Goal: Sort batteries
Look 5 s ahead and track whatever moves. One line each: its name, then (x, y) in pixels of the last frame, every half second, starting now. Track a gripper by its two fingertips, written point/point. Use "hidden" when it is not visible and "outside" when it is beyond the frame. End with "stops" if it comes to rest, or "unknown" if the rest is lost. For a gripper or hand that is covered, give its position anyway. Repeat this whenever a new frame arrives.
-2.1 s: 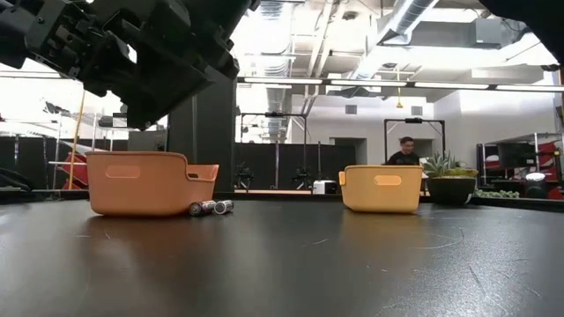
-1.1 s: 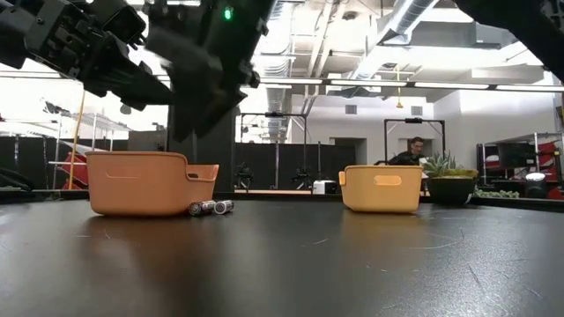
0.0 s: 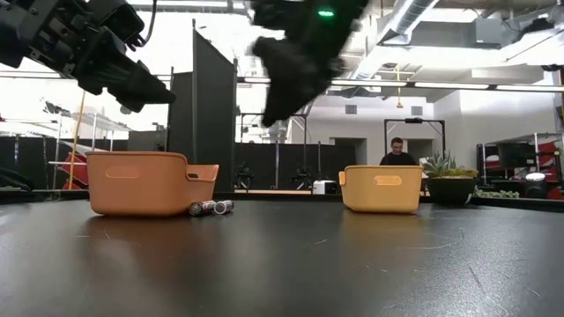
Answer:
black and silver battery: (224, 207) (224, 207) (224, 207) (224, 207) hidden hidden hidden (226, 194) (196, 149) (179, 122) hidden
right gripper: (265, 125)/(282, 119) (254, 137)/(271, 145) (237, 160)/(251, 163) (221, 183)/(230, 181) (217, 216)/(221, 208) (215, 214)/(219, 208) (215, 212)/(219, 209) (216, 197)/(225, 195) (185, 147)/(199, 152) (173, 119)/(190, 129) (195, 142)/(215, 151)

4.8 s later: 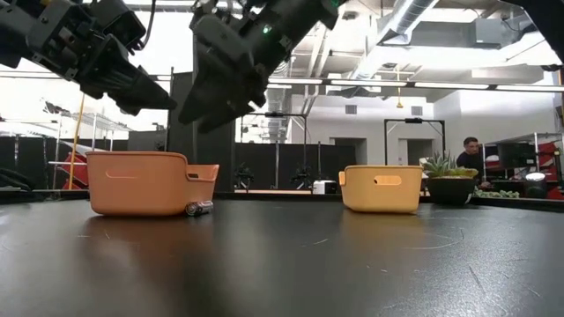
black and silver battery: (199, 208) (199, 208) (199, 208) (199, 208) (199, 208) (199, 208) (213, 206) (197, 166) hidden hidden hidden
left gripper: (175, 106)/(172, 102) (174, 109)/(170, 106) (174, 107)/(170, 103) (174, 107)/(171, 104) (175, 107)/(171, 104) (175, 107)/(171, 104) (175, 107)/(171, 104) (175, 107)/(171, 104) (175, 107)/(171, 103) (181, 85)/(177, 82) (182, 64)/(178, 62)
right gripper: (182, 122)/(201, 131) (216, 173)/(237, 180) (191, 186)/(220, 187) (184, 204)/(212, 201) (182, 215)/(207, 210) (183, 215)/(202, 212) (202, 211)/(218, 208) (184, 166)/(203, 167) (158, 118)/(181, 126) (164, 54)/(184, 63) (280, 25)/(288, 28)

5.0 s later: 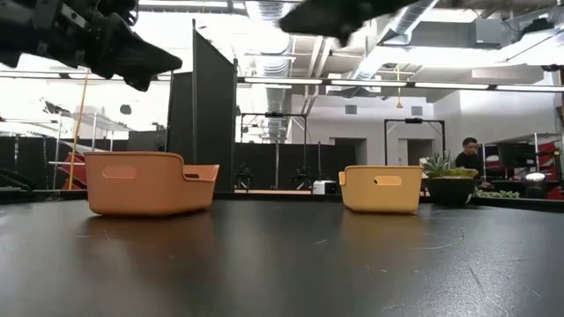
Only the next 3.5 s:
left gripper: (182, 64)/(178, 62) (167, 72)/(164, 69) (151, 74)/(148, 71) (132, 61)/(129, 58) stops
right gripper: (280, 25)/(288, 28) (355, 62)/(361, 62) (417, 94)/(422, 91) (429, 97)/(434, 95) (443, 74)/(448, 71) (443, 76)/(448, 74) stops

